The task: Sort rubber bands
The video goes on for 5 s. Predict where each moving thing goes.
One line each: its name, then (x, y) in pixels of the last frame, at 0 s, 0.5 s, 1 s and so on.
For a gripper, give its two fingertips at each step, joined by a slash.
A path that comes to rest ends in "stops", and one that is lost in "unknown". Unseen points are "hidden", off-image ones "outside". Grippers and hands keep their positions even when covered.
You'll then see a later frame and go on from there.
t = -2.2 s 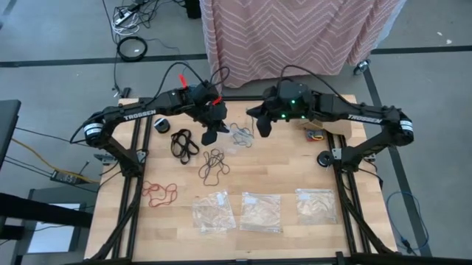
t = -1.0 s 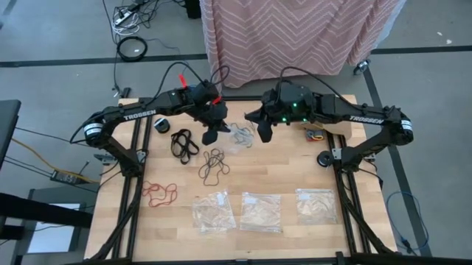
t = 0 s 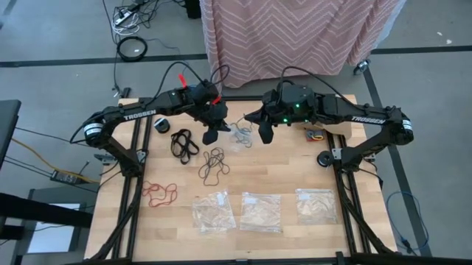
grey-green rubber band: (240, 136) (240, 136) (240, 136) (240, 135) (240, 136) (239, 137) (238, 140) (237, 142) (235, 144) (231, 144) (236, 139)
grey-green rubber band: (242, 124) (243, 125) (245, 124) (245, 124) (246, 126) (246, 128) (245, 130) (244, 133) stops
robot's left gripper: (230, 131)/(230, 131) (230, 131)/(230, 131) (233, 126)/(233, 126) (232, 125)/(232, 125) (234, 126)/(234, 126) (235, 126)/(235, 126) (235, 126)/(235, 126) (234, 125)/(234, 125) (233, 126)/(233, 126) (243, 135)/(243, 135) (241, 135)/(241, 135)
robot's right gripper: (246, 118)/(246, 118) (249, 123)/(249, 123) (247, 125)/(247, 125) (252, 126)/(252, 126) (249, 126)/(249, 126) (244, 137)/(245, 136) (237, 136)/(238, 129) (240, 141)/(240, 140) (240, 145)/(242, 136) (236, 138)/(237, 131) (237, 141)/(239, 133)

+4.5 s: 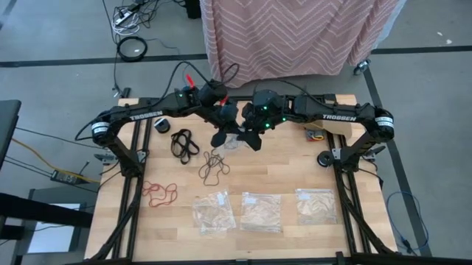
clear plastic zip bag: (231, 143) (236, 138) (243, 142) (246, 140) (243, 137) (233, 137) (227, 137) (226, 133) (224, 129) stops
grey-green rubber band: (231, 144) (236, 139) (241, 144) (244, 143) (241, 140) (231, 140) (224, 141) (223, 137) (220, 133) (219, 130) (217, 129)
robot's left gripper: (243, 135)/(243, 135) (241, 135)/(241, 135) (238, 133)/(238, 133) (238, 133)/(238, 133) (237, 133)/(237, 133) (221, 132)/(221, 132) (216, 129)/(216, 129) (216, 124)/(216, 124) (211, 121)/(211, 121) stops
robot's right gripper: (236, 138)/(237, 131) (237, 141)/(239, 133) (241, 145)/(242, 138) (243, 146)/(244, 139) (247, 140)/(249, 133) (251, 126)/(254, 119) (253, 129)/(257, 124) (246, 135)/(250, 131) (247, 141)/(250, 138) (252, 124)/(252, 124) (246, 136)/(248, 133)

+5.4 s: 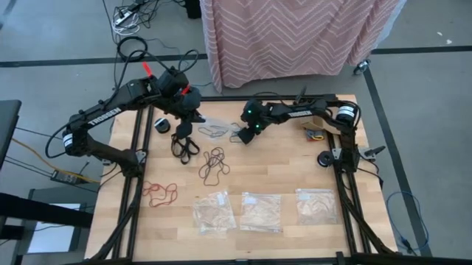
clear plastic zip bag: (215, 129) (215, 127) (217, 128) (220, 129) (221, 130) (219, 131) (216, 132) (210, 131) (217, 130) (224, 129) (230, 129)
grey-green rubber band: (212, 131) (212, 130) (216, 131) (219, 132) (220, 134) (218, 135) (215, 135) (208, 135) (215, 134) (223, 132) (229, 133)
grey-green rubber band: (238, 138) (237, 141) (238, 141) (238, 141) (238, 141) (238, 141) (238, 141) (238, 141) (246, 131) (253, 122) (257, 117)
grey-green rubber band: (240, 133) (240, 133) (245, 129) (250, 124) (257, 128) (264, 145) (268, 155) stops
grey-green rubber band: (238, 132) (237, 133) (241, 129) (245, 125) (249, 128) (252, 143) (254, 152) stops
robot's left gripper: (204, 122)/(204, 122) (204, 120)/(204, 120) (209, 118)/(209, 118) (214, 122)/(214, 122) (214, 123)/(214, 123) (213, 123)/(213, 123) (209, 125)/(209, 125) (202, 124)/(202, 124) (202, 123)/(202, 123) (213, 119)/(213, 119) (225, 125)/(225, 125)
robot's right gripper: (242, 138)/(245, 136) (243, 130)/(243, 130) (261, 120)/(261, 120) (259, 120)/(259, 120) (261, 121)/(262, 120) (266, 134)/(268, 131) (250, 139)/(251, 137) (243, 144)/(244, 142) (243, 142)/(243, 142) (257, 112)/(257, 112) (261, 105)/(261, 105)

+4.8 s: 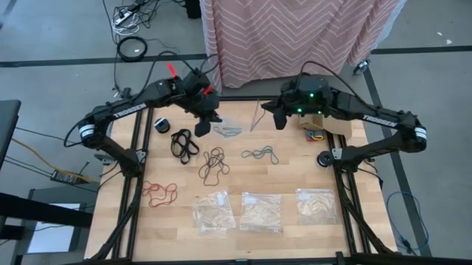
clear plastic zip bag: (228, 128) (233, 131) (237, 131) (239, 130) (240, 133) (241, 133) (241, 133) (242, 133) (243, 134) (245, 135) (248, 136)
grey-green rubber band: (227, 132) (232, 134) (237, 134) (239, 134) (241, 137) (241, 137) (241, 137) (242, 137) (243, 138) (245, 139) (248, 140)
grey-green rubber band: (257, 116) (257, 118) (256, 121) (255, 124) stops
robot's left gripper: (221, 122)/(221, 122) (228, 124)/(228, 124) (229, 124)/(229, 124) (232, 125)/(232, 125) (232, 125)/(232, 125) (232, 125)/(232, 125) (233, 125)/(233, 125) (234, 125)/(234, 125) (234, 127)/(234, 127) (235, 130)/(235, 130) (238, 130)/(238, 130)
robot's right gripper: (262, 106)/(262, 106) (258, 105)/(258, 105) (256, 108)/(256, 108) (255, 112)/(255, 112) (254, 113)/(254, 113) (254, 114)/(254, 114) (254, 115)/(254, 115) (254, 116)/(254, 116) (255, 118)/(255, 118) (256, 117)/(256, 117) (255, 109)/(255, 109)

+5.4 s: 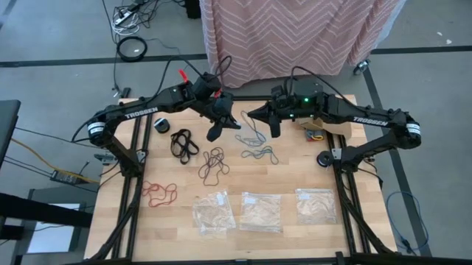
clear plastic zip bag: (249, 137) (248, 136) (247, 134) (246, 135) (243, 137) (239, 145) (236, 140) (232, 135) (226, 137) (226, 136) (229, 134)
grey-green rubber band: (249, 141) (248, 139) (246, 138) (245, 140) (241, 143) (236, 152) (235, 147) (230, 141) (222, 143) (223, 142) (227, 138)
grey-green rubber band: (252, 126) (252, 128) (252, 130) (250, 132) (246, 137) (241, 148) (239, 145) (234, 140) (228, 141) (228, 141) (232, 137)
grey-green rubber band: (268, 155) (268, 155) (268, 155) (268, 155) (268, 155) (268, 155) (268, 155) (268, 155) (268, 155) (267, 153) (259, 131)
robot's left gripper: (240, 128)/(240, 128) (237, 127)/(237, 127) (238, 125)/(238, 125) (237, 128)/(237, 128) (237, 127)/(237, 127) (236, 128)/(236, 128) (232, 127)/(232, 127) (222, 130)/(222, 130) (221, 130)/(221, 130) (221, 129)/(221, 129) (225, 125)/(225, 125)
robot's right gripper: (249, 115)/(249, 115) (256, 123)/(256, 123) (258, 130)/(258, 130) (253, 128)/(253, 128) (249, 134)/(249, 134) (246, 141)/(246, 134) (253, 125)/(253, 119) (267, 143)/(270, 139) (271, 156)/(274, 153) (270, 154)/(270, 154) (268, 123)/(268, 123)

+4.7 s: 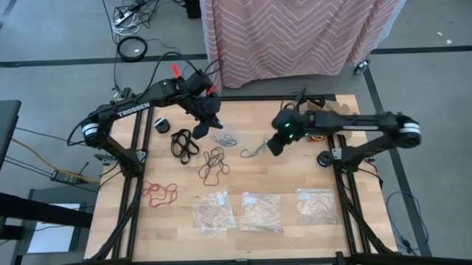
clear plastic zip bag: (227, 135) (231, 132) (232, 132) (233, 132) (235, 132) (237, 133) (235, 137) (231, 137) (228, 137) stops
grey-green rubber band: (224, 141) (229, 137) (231, 137) (232, 137) (233, 138) (236, 137) (231, 144) (228, 145) (225, 144) (222, 143) (222, 140)
grey-green rubber band: (229, 139) (234, 136) (235, 136) (236, 137) (237, 137) (240, 136) (235, 143) (232, 143) (229, 142) (226, 141) (226, 139)
grey-green rubber band: (263, 146) (256, 121) (250, 123) (249, 124) (249, 126) (245, 132) (240, 138) (236, 139) (233, 140) stops
robot's right gripper: (270, 141)/(270, 141) (263, 117)/(263, 117) (251, 122)/(251, 122) (250, 118)/(250, 118) (252, 121)/(252, 121) (244, 131)/(244, 131) (242, 132)/(242, 129) (250, 125)/(253, 116) (260, 139)/(263, 135) (263, 147)/(266, 144) (264, 150)/(264, 150)

